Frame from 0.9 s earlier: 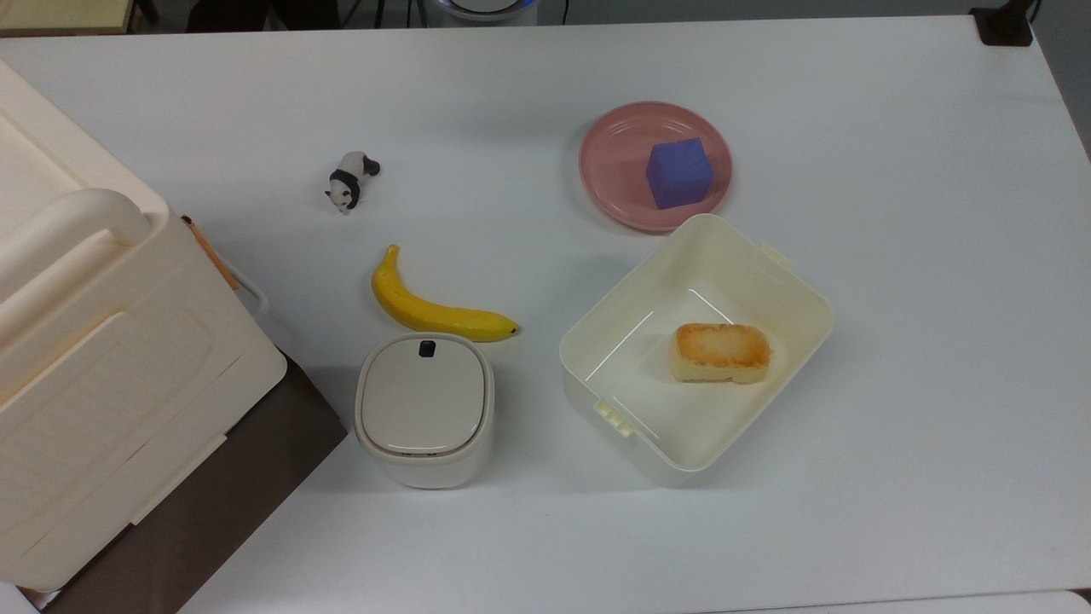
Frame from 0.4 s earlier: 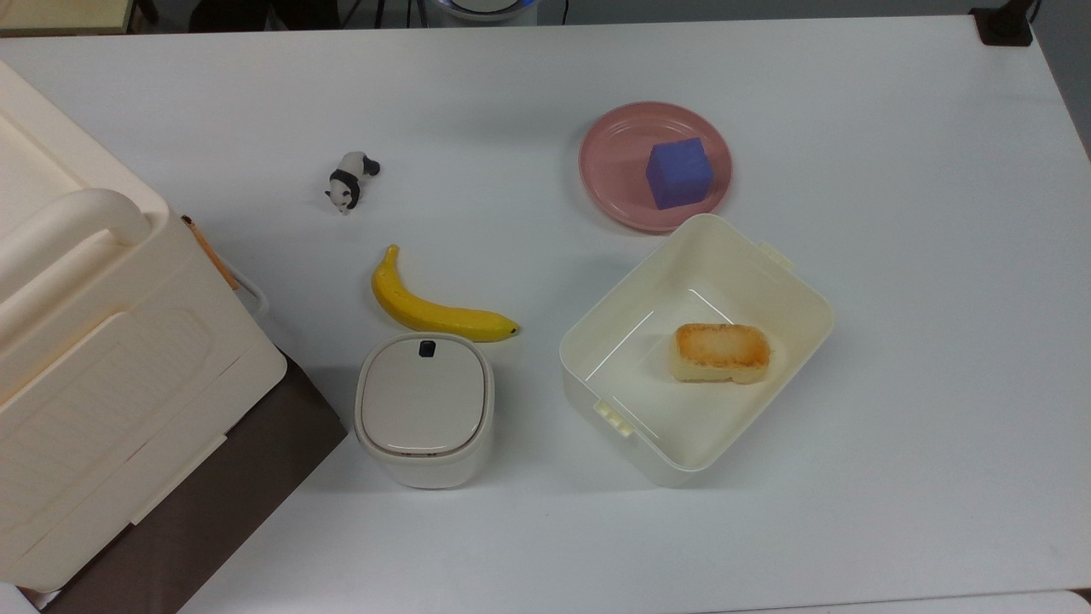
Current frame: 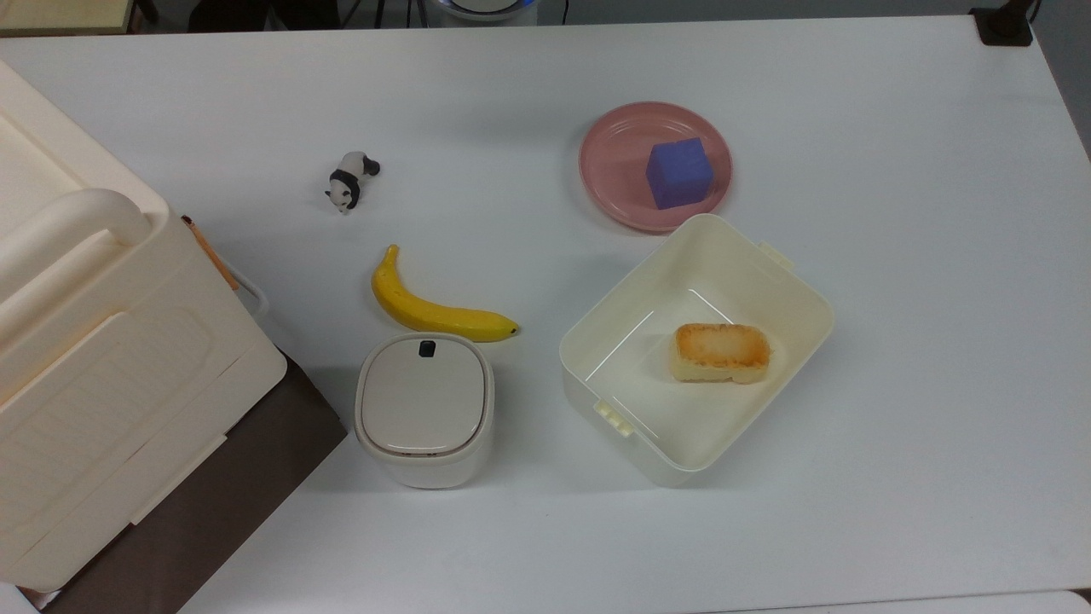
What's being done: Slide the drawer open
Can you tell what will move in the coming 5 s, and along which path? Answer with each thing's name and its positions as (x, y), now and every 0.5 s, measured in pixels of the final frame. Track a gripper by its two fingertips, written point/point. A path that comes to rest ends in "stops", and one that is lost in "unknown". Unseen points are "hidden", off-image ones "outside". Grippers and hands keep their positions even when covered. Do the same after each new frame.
gripper: outside outside outside outside outside/(416, 3) (223, 74)/(316, 54) (204, 135)/(289, 108) (199, 194)/(276, 163) (199, 233)/(275, 201) (195, 255)/(274, 228) (197, 263)/(274, 237)

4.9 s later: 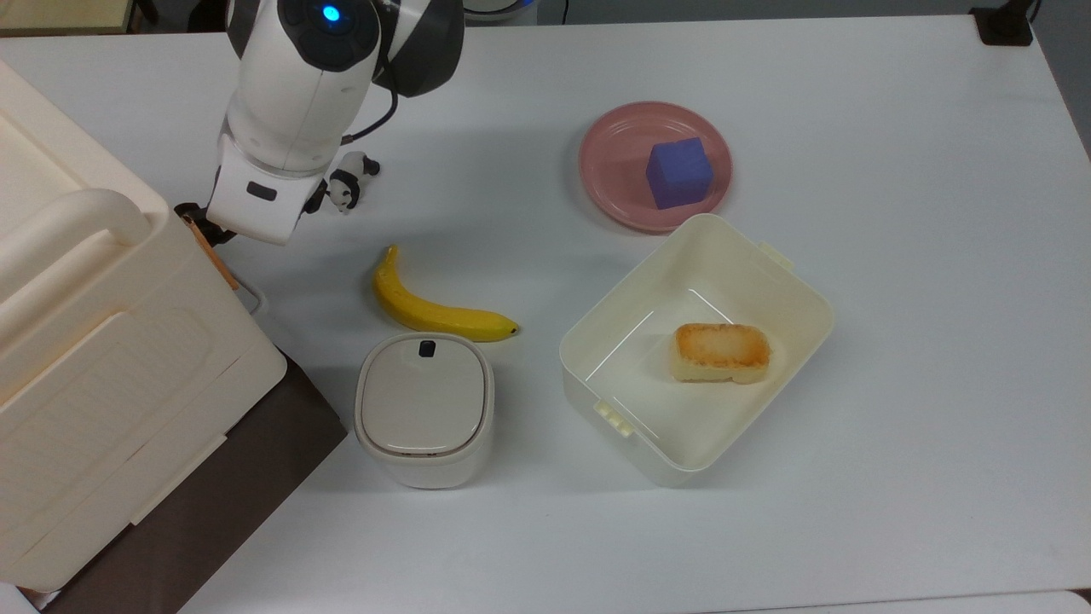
brown wooden drawer with white handle: (89, 375) (97, 369) (115, 353) (134, 337) (159, 317) (179, 302) stops
gripper: (196, 263)/(274, 237) (235, 276)/(312, 254) (269, 280)/(347, 267) (296, 277)/(375, 267) (322, 255)/(399, 245) (346, 240)/(422, 227) (351, 231)/(434, 225) (354, 180)/(448, 179) (330, 75)/(424, 95) (294, 1)/(385, 27) (288, 2)/(379, 26)

